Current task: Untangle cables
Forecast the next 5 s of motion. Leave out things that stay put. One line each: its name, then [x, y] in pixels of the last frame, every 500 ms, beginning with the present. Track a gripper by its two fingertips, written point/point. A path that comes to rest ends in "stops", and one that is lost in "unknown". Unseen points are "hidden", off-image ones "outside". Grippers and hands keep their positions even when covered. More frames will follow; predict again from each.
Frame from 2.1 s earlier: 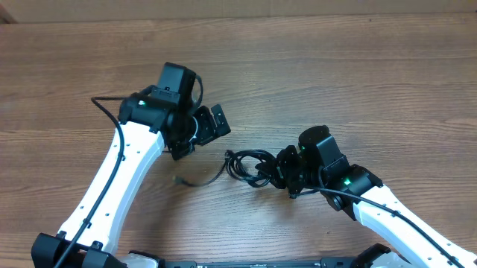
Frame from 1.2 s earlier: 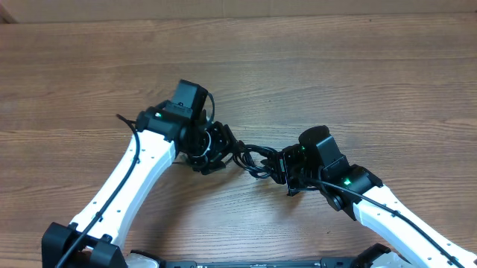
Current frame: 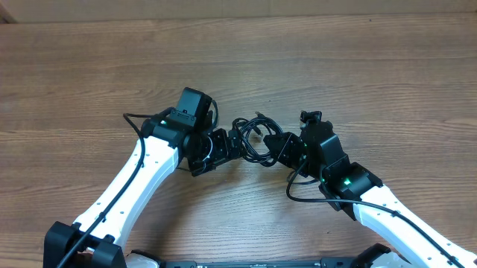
robot's left gripper: [216, 165]/[246, 152] [209, 159]/[241, 144] [212, 146]/[243, 129] [202, 158]/[232, 138] [196, 175]/[221, 147] [218, 173]/[232, 142] [228, 169]/[240, 138] [223, 157]/[236, 129] [229, 137]/[243, 114] [227, 137]/[242, 119] [220, 158]/[234, 142]

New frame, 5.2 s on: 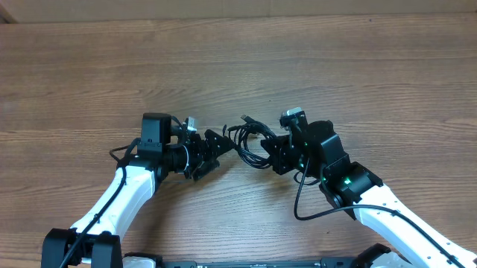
black cable bundle: [251, 144] [248, 146] [248, 151] [251, 156] [249, 162] [246, 169] [244, 175] [244, 177] [243, 173] stops
robot's left gripper: [219, 163]/[234, 146] [217, 165]/[230, 142] [230, 152]/[230, 151] [231, 148]/[232, 147] [227, 140]/[227, 139] [238, 133]/[238, 133] [257, 138]/[257, 138] [242, 149]/[267, 145] [201, 176]/[220, 159] [215, 167]/[222, 154] [222, 164]/[223, 164]
robot's right gripper: [265, 141]/[265, 141] [263, 143]/[263, 143] [261, 150]/[261, 150] [264, 157]/[264, 157] [265, 162]/[265, 162] [258, 170]/[258, 170] [254, 180]/[254, 180] [252, 176]/[252, 176] [255, 172]/[255, 172] stops

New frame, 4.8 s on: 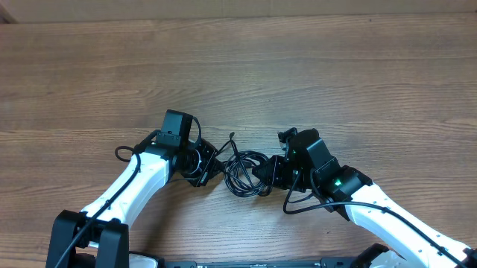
black cable bundle: [243, 171] [244, 174] [245, 176] [245, 178] stops
robot's left gripper: [225, 167]/[225, 167] [217, 143]/[217, 143] [249, 131]/[249, 131] [248, 141]/[271, 134] [197, 140]/[227, 125] [194, 184]/[220, 167] [204, 195]/[231, 180] [198, 200]/[226, 185] [193, 205]/[224, 189] [194, 205]/[226, 188] [199, 205]/[231, 187]

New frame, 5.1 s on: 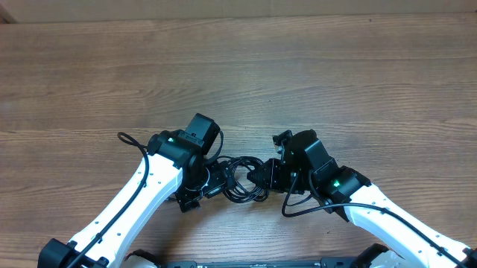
black cable bundle: [241, 179] [241, 179] [243, 176] [244, 175] [244, 177] [245, 178] [247, 173] [216, 162] [210, 159] stops
robot's left gripper: [201, 205]/[232, 188] [198, 202]/[227, 186] [200, 188]/[231, 171] [206, 190]/[239, 174] [205, 198]/[237, 183] [212, 204]/[238, 189] [241, 186]/[242, 185] [215, 174]/[215, 174] [206, 171]/[207, 170] [209, 174]/[209, 173] [208, 174]/[209, 174]
robot's right gripper: [250, 177]/[250, 177] [250, 177]/[250, 177] [251, 176]/[251, 176] [251, 176]/[251, 176] [250, 176]/[250, 176] [250, 177]/[250, 177] [251, 175]/[251, 175] [252, 178]/[254, 178] [246, 175]/[257, 177] [240, 173]/[251, 174] [239, 171]/[249, 173]

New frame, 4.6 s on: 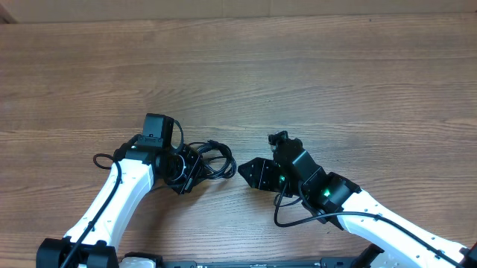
black cable bundle: [211, 159] [212, 159] [213, 159] [216, 159] [222, 156] [236, 146] [249, 144] [257, 141] [245, 140] [231, 135] [222, 137]
robot's left gripper: [209, 174]/[209, 173] [208, 173]/[208, 172] [210, 173]/[210, 172] [214, 174]/[214, 174] [224, 175]/[224, 175] [239, 147]/[239, 147] [235, 126]/[235, 126] [230, 129]/[230, 129] [221, 126]/[221, 126] [211, 84]/[211, 84] [194, 99]/[194, 99]
robot's right gripper: [241, 169]/[252, 171] [237, 174]/[248, 176] [235, 175]/[246, 176] [233, 175]/[243, 176] [237, 167]/[247, 169] [251, 170]/[251, 170] [276, 163]/[276, 163] [303, 154]/[303, 154] [298, 153]/[298, 153] [273, 166]/[274, 166] [278, 161]/[295, 170]

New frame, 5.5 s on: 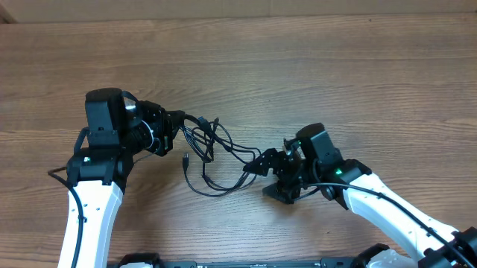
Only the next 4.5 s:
black cable bundle: [213, 155] [212, 156] [212, 156] [212, 156] [212, 156] [211, 155] [210, 153] [214, 152] [222, 144] [230, 134]
robot's left gripper: [182, 114]/[182, 113] [181, 117]/[181, 117] [181, 117]/[181, 117] [181, 118]/[181, 117] [181, 118]/[181, 117] [180, 118]/[180, 117] [178, 117]/[178, 117] [174, 117]/[174, 117] [199, 111]/[199, 111] [197, 84]/[197, 84]
robot's right gripper: [246, 170]/[262, 190] [232, 171]/[252, 195] [232, 168]/[251, 194] [234, 164]/[250, 194] [234, 155]/[246, 187] [227, 157]/[236, 192] [222, 155]/[230, 188] [215, 166]/[224, 198] [215, 170]/[217, 179] [260, 177]/[260, 177]

